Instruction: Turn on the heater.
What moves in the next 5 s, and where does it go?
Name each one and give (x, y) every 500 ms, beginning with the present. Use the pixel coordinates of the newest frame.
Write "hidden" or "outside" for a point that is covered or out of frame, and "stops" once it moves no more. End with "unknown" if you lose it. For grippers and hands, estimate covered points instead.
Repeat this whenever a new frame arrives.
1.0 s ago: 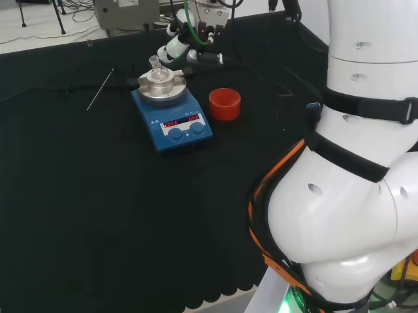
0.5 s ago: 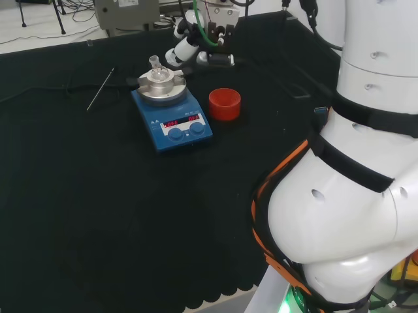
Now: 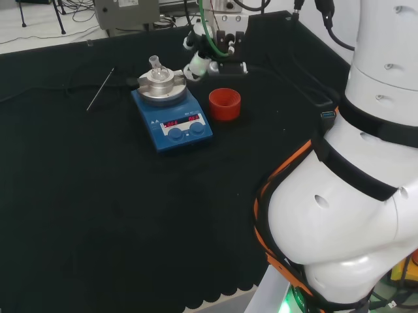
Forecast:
robot's hand: (193, 65) (211, 98) (211, 99) (205, 110) (203, 118) (197, 122) (196, 126) (197, 127) (197, 128) (195, 130) (195, 132)

